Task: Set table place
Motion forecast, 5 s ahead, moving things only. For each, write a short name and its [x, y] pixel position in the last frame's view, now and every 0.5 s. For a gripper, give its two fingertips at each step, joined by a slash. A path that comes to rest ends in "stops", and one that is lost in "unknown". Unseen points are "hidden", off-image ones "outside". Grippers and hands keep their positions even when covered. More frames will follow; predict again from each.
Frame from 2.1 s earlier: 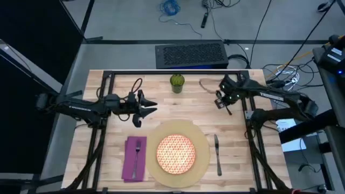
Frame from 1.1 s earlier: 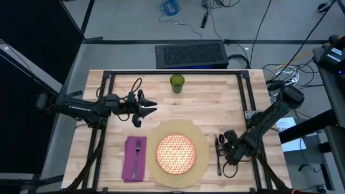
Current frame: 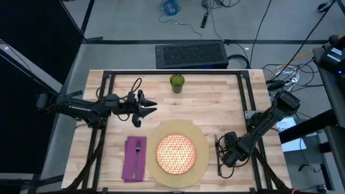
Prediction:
green drinking glass: [177, 84] [177, 84] [177, 84] [177, 84] [177, 84] [177, 84] [177, 84] [178, 84] [180, 84] [188, 84] [205, 97]
left gripper: [157, 104]/[157, 109] [157, 104]/[157, 109] [157, 104]/[157, 109] [158, 104]/[157, 109] [155, 102]/[155, 107] [152, 98]/[153, 104] stops
right gripper: [226, 152]/[229, 151] [226, 152]/[230, 151] [225, 152]/[231, 150] [221, 143]/[228, 140] [207, 115]/[213, 115] [189, 84]/[195, 87] [181, 76]/[185, 82] [179, 77]/[183, 83] [182, 80]/[185, 84] [189, 80]/[192, 83] [208, 93]/[211, 96]

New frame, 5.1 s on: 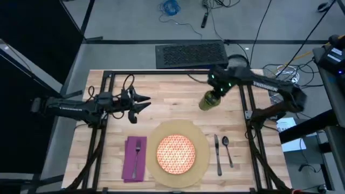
green drinking glass: [209, 101] [212, 115] [212, 117] [212, 118] stops
left gripper: [150, 98]/[151, 102] [150, 98]/[151, 102] [149, 97]/[150, 102] [148, 96]/[149, 101] [143, 96]/[143, 101] [128, 97]/[127, 102] [132, 98]/[133, 103] [132, 99]/[134, 102] [134, 100]/[135, 104] stops
right gripper: [212, 96]/[215, 99] [215, 110]/[217, 113] [213, 111]/[217, 114] [211, 111]/[217, 115] [214, 110]/[220, 115] [228, 107]/[230, 114] [224, 121]/[228, 128] [221, 124]/[224, 131] stops

